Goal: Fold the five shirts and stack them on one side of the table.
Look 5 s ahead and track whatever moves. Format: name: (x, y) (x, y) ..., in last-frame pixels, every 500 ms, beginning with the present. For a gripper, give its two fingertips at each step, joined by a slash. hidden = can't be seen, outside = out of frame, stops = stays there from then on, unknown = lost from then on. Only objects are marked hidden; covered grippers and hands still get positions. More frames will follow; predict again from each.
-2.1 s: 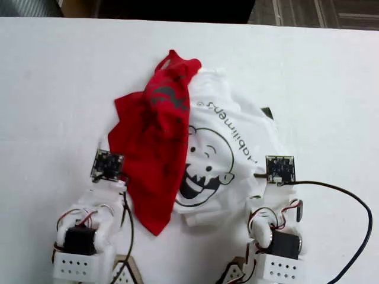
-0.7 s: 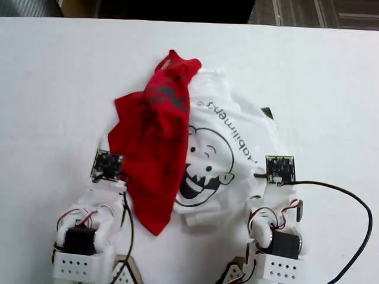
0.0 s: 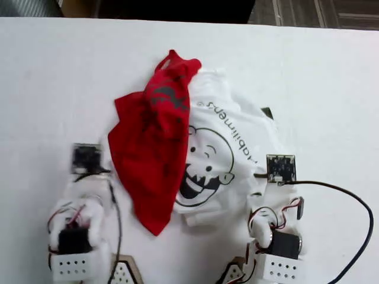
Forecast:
red shirt: (154, 142) (154, 142) (154, 142) (154, 142) (154, 142) (154, 142) (154, 142) (147, 141) (139, 140) (63, 134) (11, 137)
left gripper: (89, 191)/(97, 191) (13, 177)/(45, 176) (28, 158)/(73, 146) (46, 143)/(95, 131) (73, 138)/(110, 133) (99, 135)/(131, 135) (134, 117)/(161, 126) (141, 121)/(159, 128) (140, 131)/(149, 135) (56, 146)/(58, 144) (0, 150)/(8, 134)
right gripper: (263, 193)/(285, 196) (268, 170)/(312, 176) (291, 143)/(347, 147) (290, 138)/(343, 139) (279, 142)/(321, 140) (276, 141)/(315, 136) stops

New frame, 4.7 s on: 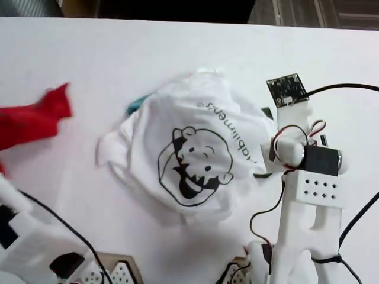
red shirt: (15, 130) (9, 141) (9, 141) (9, 141) (9, 141) hidden hidden hidden hidden hidden hidden
white shirt with cartoon face: (191, 146) (191, 146) (191, 146) (191, 144) (141, 139) (18, 125) (20, 131) stops
black shirt: (208, 145) (208, 145) (208, 145) (208, 145) (181, 161) (52, 156) stops
left gripper: (0, 154)/(0, 149) (0, 148)/(13, 124) (127, 115)/(155, 130) (169, 159)/(175, 161) (104, 137)/(110, 138) outside outside outside (3, 142)/(24, 130) (0, 159)/(5, 143) (0, 180)/(1, 168)
right gripper: (275, 143)/(314, 137) (275, 143)/(314, 137) (272, 148)/(310, 143) (282, 161)/(308, 159) (285, 162)/(308, 162) (285, 162)/(308, 162) (281, 170)/(302, 169) stops

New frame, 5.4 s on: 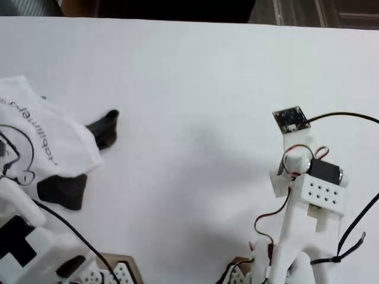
white shirt with cartoon face: (20, 133) (37, 124) (164, 96) (193, 109) (192, 133) (191, 147) (191, 147) (191, 147) (191, 147) (209, 134) (233, 127)
black shirt: (50, 159) (50, 159) (50, 159) (50, 159) (50, 159) (38, 160) (22, 164) (26, 166) stops
left gripper: (0, 180)/(2, 176) (31, 138)/(36, 138) (144, 101)/(150, 103) (136, 112)/(142, 114) (92, 136)/(99, 138) (66, 150)/(73, 151) outside (6, 163)/(25, 148) (34, 181)/(60, 181) (45, 193)/(69, 197) (45, 193)/(68, 196)
right gripper: (281, 170)/(302, 169) (281, 170)/(302, 169) (281, 170)/(302, 169) (281, 170)/(302, 169) (281, 170)/(302, 169) (277, 170)/(299, 169) (248, 167)/(273, 156) (189, 154)/(218, 133) (173, 145)/(185, 137) (231, 107)/(238, 105) (271, 91)/(277, 91)

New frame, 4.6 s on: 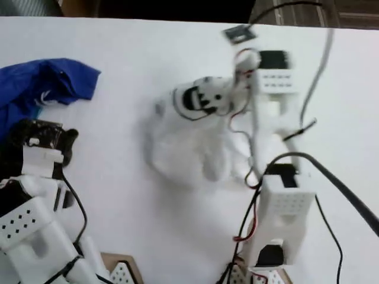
white shirt with cartoon face: (213, 131) (238, 125) (237, 125) (236, 125) (234, 124) (233, 116) (239, 114) (249, 116) (249, 118) stops
left gripper: (46, 194)/(70, 198) (45, 192)/(67, 195) (45, 191)/(67, 194) (44, 190)/(66, 193) (45, 190)/(66, 192) (56, 187)/(77, 191) (82, 178)/(103, 185) (127, 166)/(150, 175) (182, 150)/(205, 160) (211, 146)/(230, 160) (220, 146)/(229, 154)
right gripper: (246, 97)/(252, 96) (277, 90)/(283, 90) (254, 118)/(260, 117) (231, 146)/(237, 144) (211, 156)/(217, 154) (212, 96)/(217, 94) (247, 62)/(253, 61) (290, 67)/(296, 67) (305, 74)/(311, 75) (311, 77)/(317, 78) (310, 84)/(316, 85)

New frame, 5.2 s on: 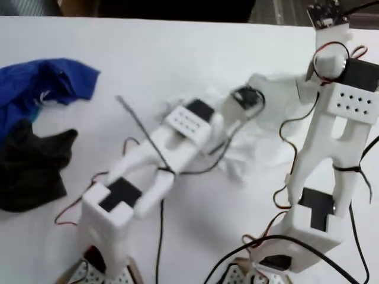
white shirt with cartoon face: (248, 121) (237, 114) (212, 113) (196, 127) (182, 139) (176, 141) (177, 143) (178, 146) (178, 149) stops
left gripper: (219, 146)/(224, 149) (168, 104)/(173, 106) (134, 87)/(139, 90) (122, 111)/(127, 113) (100, 136)/(105, 139) (86, 150)/(91, 153) (90, 159)/(95, 162) stops
right gripper: (308, 89)/(314, 90) (326, 79)/(332, 80) (330, 83)/(336, 84) (290, 110)/(300, 109) (263, 115)/(292, 110) (236, 107)/(263, 100) (214, 116)/(232, 111) (239, 118)/(246, 117) (245, 153)/(256, 150) (258, 143)/(276, 137) (247, 151)/(263, 146)

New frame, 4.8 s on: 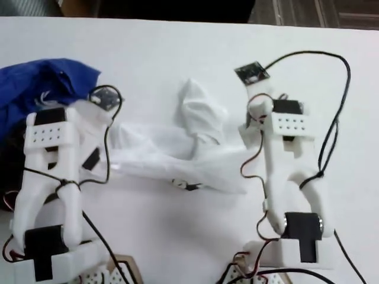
white shirt with cartoon face: (181, 150) (179, 152) (179, 153) (179, 153) (179, 153) (179, 153) (179, 153) (180, 152) (184, 137) (189, 119) (199, 146)
left gripper: (92, 157)/(97, 160) (92, 157)/(97, 160) (92, 157)/(97, 160) (92, 157)/(97, 160) (92, 157)/(97, 160) (92, 157)/(97, 160) (92, 157)/(97, 159) (92, 157)/(97, 159) (91, 130)/(96, 132) (89, 97)/(94, 99) (38, 96)/(43, 99)
right gripper: (250, 136)/(272, 130) (242, 173)/(250, 170) (244, 175)/(258, 170) (242, 182)/(257, 177) (243, 177)/(258, 172) (243, 165)/(261, 160) (240, 176)/(250, 173) (244, 175)/(251, 173) (269, 131)/(276, 129) (298, 78)/(306, 77) (350, 122)/(358, 124)

